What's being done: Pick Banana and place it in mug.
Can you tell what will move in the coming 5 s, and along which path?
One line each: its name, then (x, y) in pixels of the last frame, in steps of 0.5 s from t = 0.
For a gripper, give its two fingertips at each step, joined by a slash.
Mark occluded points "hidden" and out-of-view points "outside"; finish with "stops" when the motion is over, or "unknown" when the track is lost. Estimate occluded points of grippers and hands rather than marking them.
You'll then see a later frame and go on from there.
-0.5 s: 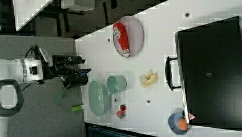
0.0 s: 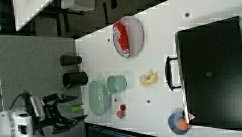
peeled toy banana: (149, 79) (149, 79) (149, 79) (149, 79) (148, 79) (140, 81) (118, 85) (95, 89) (83, 92) (94, 91) (104, 91)
black robot gripper: (78, 97)/(87, 115) (99, 89)/(108, 105) (120, 80)/(129, 94) (141, 72)/(150, 84) (144, 75)/(150, 82) (137, 80)/(143, 83) (115, 84)/(121, 88) (92, 88)/(99, 92) (80, 91)/(87, 95) (91, 91)/(97, 95) (101, 90)/(107, 95)

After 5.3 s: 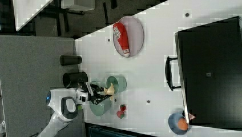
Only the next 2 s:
peeled toy banana: (110, 91) (112, 88) (113, 86) stops
black robot gripper: (107, 90)/(112, 95) (95, 85)/(102, 95) (83, 80)/(92, 94) (78, 79)/(88, 96) (78, 80)/(88, 100)

